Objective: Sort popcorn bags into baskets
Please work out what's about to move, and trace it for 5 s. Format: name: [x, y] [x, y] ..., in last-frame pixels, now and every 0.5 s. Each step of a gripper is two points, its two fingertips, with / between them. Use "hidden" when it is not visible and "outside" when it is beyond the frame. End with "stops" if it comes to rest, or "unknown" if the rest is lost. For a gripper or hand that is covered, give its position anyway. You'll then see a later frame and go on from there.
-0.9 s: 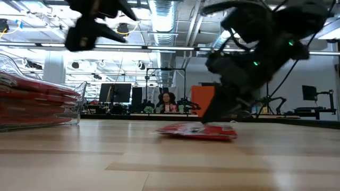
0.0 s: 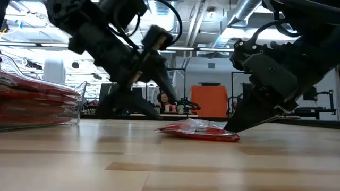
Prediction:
red popcorn bag: [198, 131] [198, 130] [195, 128] [185, 107] [109, 42] [45, 36] [28, 58] [27, 71] stops
robot's left gripper: [162, 114]/[175, 97] [166, 132]/[181, 115] [182, 130]/[195, 116] [188, 107]/[188, 106] [113, 21]/[113, 21] [36, 22]/[36, 21] [14, 55]/[14, 54] [8, 60]/[15, 53] [50, 21]/[53, 7] outside [63, 19]/[57, 3]
robot's right gripper: [235, 138]/[235, 138] [238, 141]/[239, 141] [233, 138]/[234, 138] [238, 109]/[238, 110] [244, 55]/[244, 56] [238, 61]/[239, 62] [239, 62]/[239, 62] [240, 62]/[240, 64] [217, 33]/[218, 35] outside [248, 21]/[247, 24]

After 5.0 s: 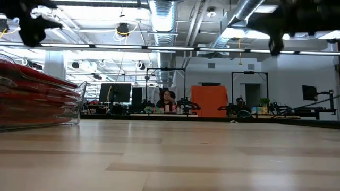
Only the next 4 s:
red popcorn bag: [27, 73] [29, 72] [35, 73] [40, 72] stops
robot's left gripper: [63, 19]/[57, 3] [58, 63]/[55, 47] [5, 10]/outside outside outside stops
robot's right gripper: [248, 21]/[247, 24] [253, 58]/[253, 60] [259, 83]/[260, 85] stops

